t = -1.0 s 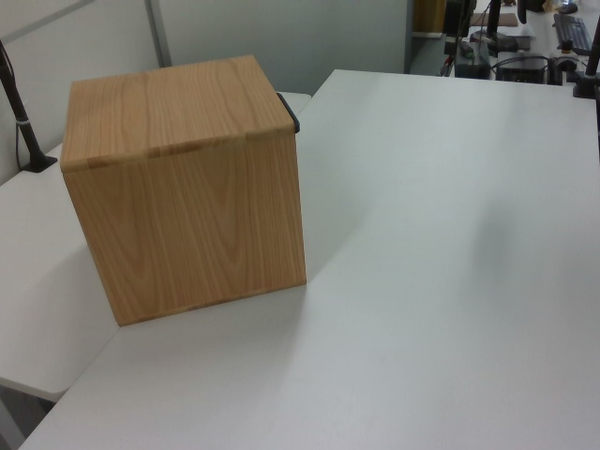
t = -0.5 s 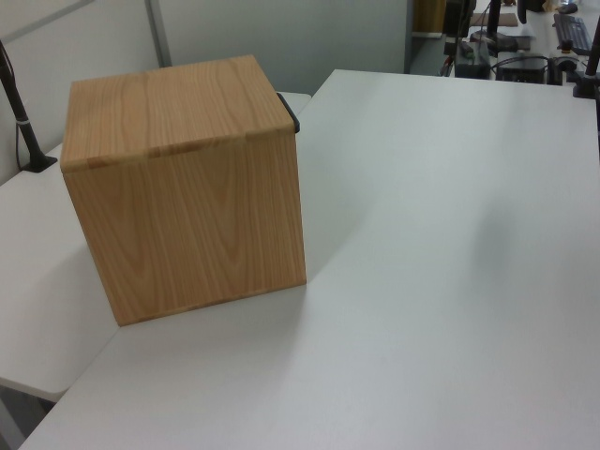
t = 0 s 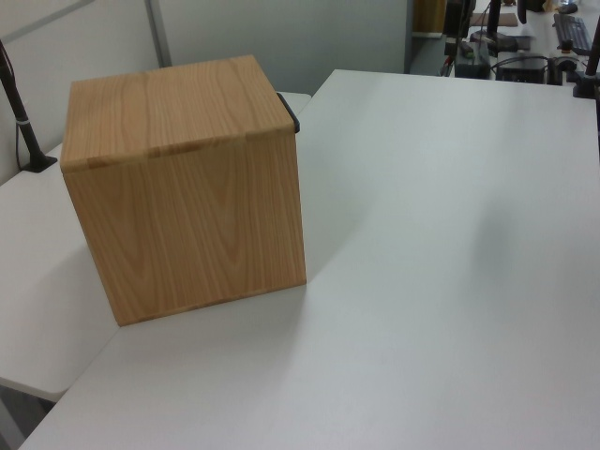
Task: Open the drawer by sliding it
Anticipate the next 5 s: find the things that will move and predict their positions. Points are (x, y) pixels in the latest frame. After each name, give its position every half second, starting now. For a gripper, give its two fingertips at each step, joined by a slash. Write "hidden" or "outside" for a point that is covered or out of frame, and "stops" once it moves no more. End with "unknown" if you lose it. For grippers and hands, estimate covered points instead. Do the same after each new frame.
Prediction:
wooden drawer with black handle: (227, 139) (227, 139) (227, 139) (227, 139) (227, 139) (227, 139) (227, 139) (228, 139) (235, 137) (256, 133) (284, 126)
wooden cabinet: (187, 186) (187, 186) (187, 186) (187, 186) (187, 186) (187, 186) (187, 186) (187, 186) (188, 185) (193, 185) (199, 184)
gripper: (461, 38)/(450, 55) (449, 39)/(436, 56) (389, 63)/(353, 55) (337, 93)/(314, 79) (316, 111)/(294, 98) (303, 118)/(284, 107) (292, 118)/(283, 113) (289, 117)/(284, 114) (296, 115)/(290, 112) (311, 111)/(305, 108) (338, 103)/(332, 101)

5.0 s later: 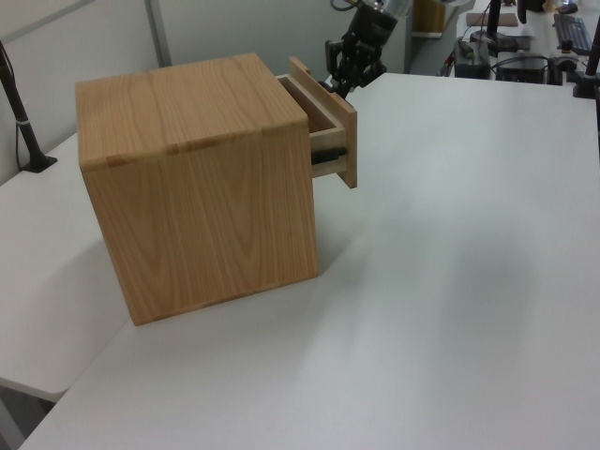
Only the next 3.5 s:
wooden drawer with black handle: (283, 127) (304, 122) (328, 116) (351, 112) (366, 111) stops
gripper: (337, 103)/(331, 101) (358, 99)/(353, 97) (380, 94)/(374, 93) (403, 88)/(398, 88) (427, 82)/(409, 81) (445, 58)/(413, 58) (457, 37)/(427, 45) (452, 43)/(437, 61)

